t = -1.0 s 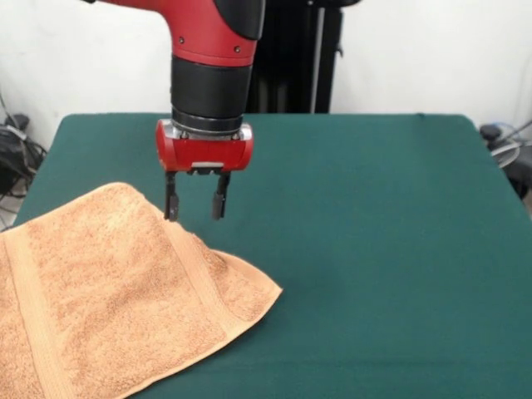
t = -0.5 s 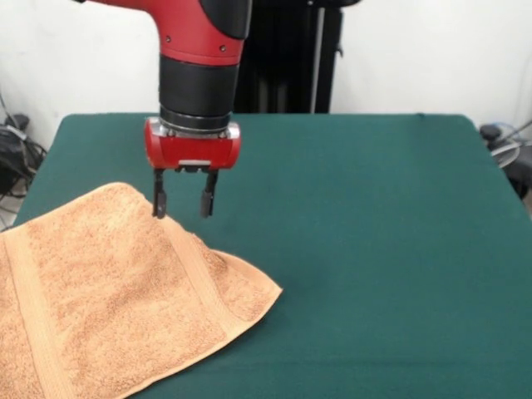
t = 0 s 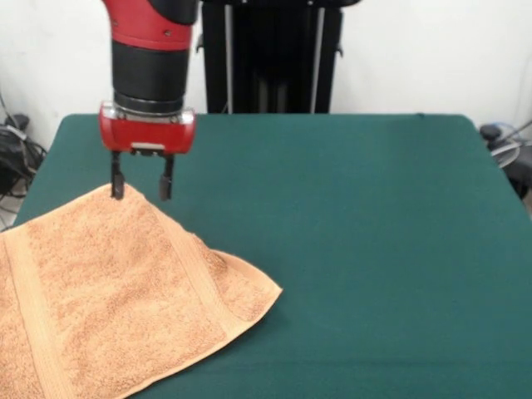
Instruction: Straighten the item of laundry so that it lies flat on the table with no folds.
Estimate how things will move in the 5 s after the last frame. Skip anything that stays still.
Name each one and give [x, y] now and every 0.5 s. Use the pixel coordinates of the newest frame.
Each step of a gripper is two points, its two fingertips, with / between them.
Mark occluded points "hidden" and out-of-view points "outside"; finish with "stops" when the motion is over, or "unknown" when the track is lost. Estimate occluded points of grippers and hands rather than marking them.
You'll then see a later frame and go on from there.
gripper: [157, 192]/[123, 192] [167, 189]/[134, 189] [186, 192]/[154, 193] [186, 193]/[153, 194] [156, 201]/[123, 201] [144, 208]/[113, 208] [160, 215]/[129, 215] [164, 215]/[133, 216] [163, 215]/[132, 215] [139, 195]/[107, 194] [129, 185]/[96, 183]

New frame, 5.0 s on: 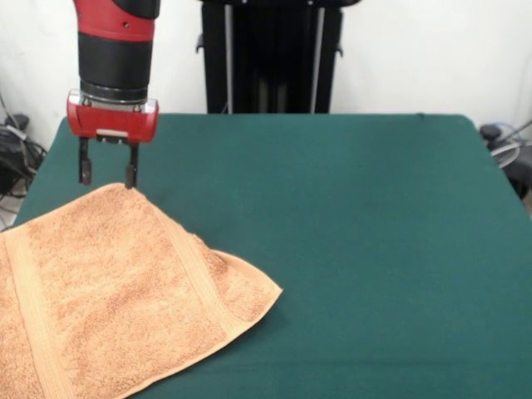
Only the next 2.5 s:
gripper: [130, 185]/[97, 183] [130, 185]/[98, 183] [163, 191]/[131, 190] [179, 186]/[148, 187] [153, 188]/[122, 190] [165, 196]/[135, 198]

